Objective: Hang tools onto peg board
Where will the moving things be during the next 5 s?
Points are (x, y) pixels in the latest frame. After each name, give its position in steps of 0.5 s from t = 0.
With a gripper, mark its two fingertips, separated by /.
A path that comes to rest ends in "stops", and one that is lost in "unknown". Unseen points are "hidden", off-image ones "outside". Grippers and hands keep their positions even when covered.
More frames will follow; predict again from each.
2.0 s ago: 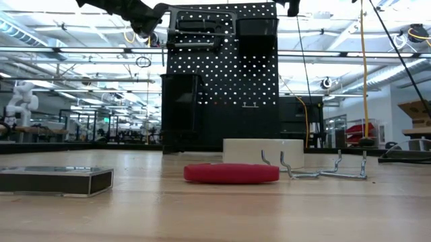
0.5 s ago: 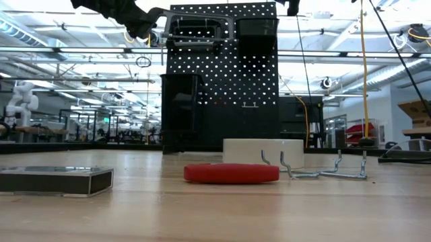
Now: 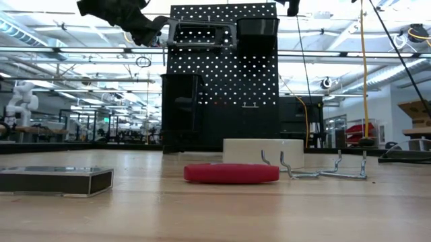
robot's left gripper: (160, 33)/(159, 30) (163, 32)/(162, 29) (163, 38)/(162, 35) (162, 46)/(161, 39) (163, 41)/(161, 34) (162, 41)/(161, 34) (159, 39)/(157, 32) (148, 34)/(148, 29) (129, 12)/(126, 3) outside (124, 20)/(115, 7)
robot's right gripper: outside outside outside outside outside outside outside outside outside outside (280, 63)/(285, 70)

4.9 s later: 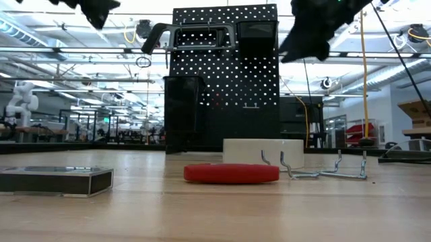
robot's left gripper: (123, 10)/outside (126, 30)/(116, 18) (126, 28)/(116, 16) (126, 28)/(117, 15) (126, 28)/(117, 15) (126, 28)/(117, 15) (126, 28)/(116, 15) (127, 29)/(115, 14) (129, 25)/(116, 10) (144, 43)/(136, 30) (156, 41)/(148, 29)
robot's right gripper: (278, 54)/(281, 62) (287, 89)/(288, 89) (280, 105)/(280, 105) (279, 106)/(279, 106) (279, 104)/(279, 104) (278, 100)/(278, 100) (275, 97)/(275, 97) (267, 67)/(267, 67) (273, 38)/(273, 38) (286, 71)/(286, 71) (291, 84)/(290, 91)

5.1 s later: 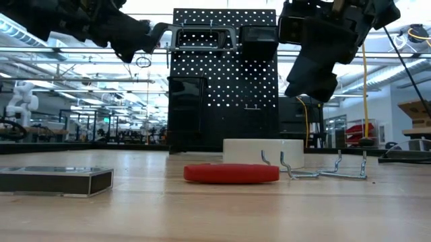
metal double peg hook: (290, 167) (290, 167) (290, 167) (290, 168) (289, 168) (283, 151) (275, 122) (265, 65) (255, 5) hidden (258, 24)
robot's left gripper: (157, 41)/(149, 30) (156, 38)/(147, 27) (156, 37)/(147, 26) (156, 38)/(147, 27) (156, 38)/(147, 27) (156, 39)/(147, 27) (156, 38)/(146, 26) (155, 36)/(145, 24) stops
robot's right gripper: (290, 82)/(288, 94) (262, 70)/(266, 92) (267, 110)/(267, 117) (277, 139)/(270, 140) (266, 149)/(261, 148) (260, 162)/(256, 160) (258, 159)/(257, 159) (235, 56)/(235, 56) outside outside (255, 20)/(255, 20)

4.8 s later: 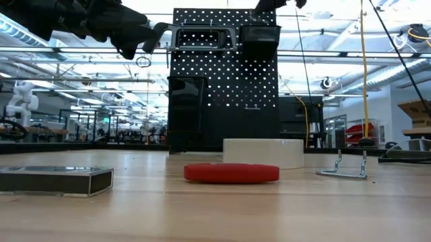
metal double peg hook: (258, 20) (258, 29) hidden hidden hidden hidden hidden hidden hidden hidden hidden
metal double peg hook: (344, 167) (344, 167) (344, 167) (344, 167) (344, 167) (344, 167) (344, 167) (344, 167) (344, 167) (327, 131) (310, 96)
white tape roll: (263, 154) (263, 154) (263, 154) (263, 154) (263, 154) (263, 154) (260, 154) (249, 153) stops
robot's left gripper: (156, 34)/(146, 21) (155, 34)/(146, 21) (156, 32)/(146, 18) (195, 16)/outside (267, 41)/(259, 27) (317, 95)/(315, 90) (338, 151)/(344, 155) (338, 154)/(344, 156) (343, 151)/(346, 152) (344, 151)/(344, 151) (335, 87)/(335, 87)
robot's right gripper: (255, 13)/(255, 13) (255, 21)/(256, 21) (255, 21)/(256, 21) outside/(262, 1) outside (291, 13)/(292, 17) (295, 19)/(295, 23) (297, 12)/(297, 17) (297, 12)/(297, 17) (297, 12)/(297, 17) outside/(302, 5)

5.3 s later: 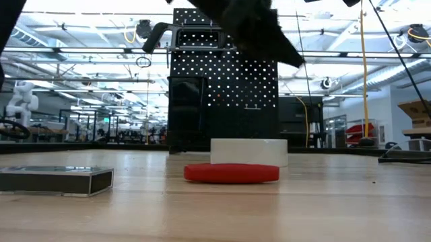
metal double peg hook: (300, 74) (255, 26) (249, 24) (257, 18) (257, 17) (257, 16) (257, 15) (259, 8) (261, 1) (257, 24) hidden
robot's left gripper: (297, 59)/(297, 59) (253, 13)/(253, 13) (252, 13)/(252, 13) (258, 4)/(258, 4) (259, 3)/(259, 3) (256, 9)/(257, 9) (231, 11)/(233, 10) (204, 31)/(207, 28) (207, 30)/(208, 24) (205, 35)/(205, 30) (205, 36)/(205, 31)
robot's right gripper: outside outside/(294, 7) (276, 13)/(280, 21) (265, 10)/(270, 20) (262, 12)/(265, 18) (263, 15)/(263, 15) (268, 8)/(268, 8) outside outside (260, 20)/(261, 21) (261, 26)/(262, 26)

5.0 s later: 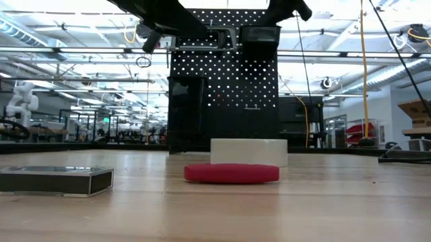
robot's left gripper: (205, 36)/(205, 31) (205, 36)/(205, 32) (204, 37)/(204, 33) (201, 41)/(199, 36) (190, 36)/(185, 28) (153, 41)/(148, 30) (94, 48)/(63, 22) (65, 88)/(15, 61) (68, 127)/outside (61, 169)/outside (60, 182)/outside
robot's right gripper: (261, 26)/(262, 26) (260, 26)/(262, 27) (260, 23)/(265, 25) (266, 8)/(270, 12) (277, 5)/(279, 11) (290, 49)/(290, 55) (282, 40)/(281, 48) stops

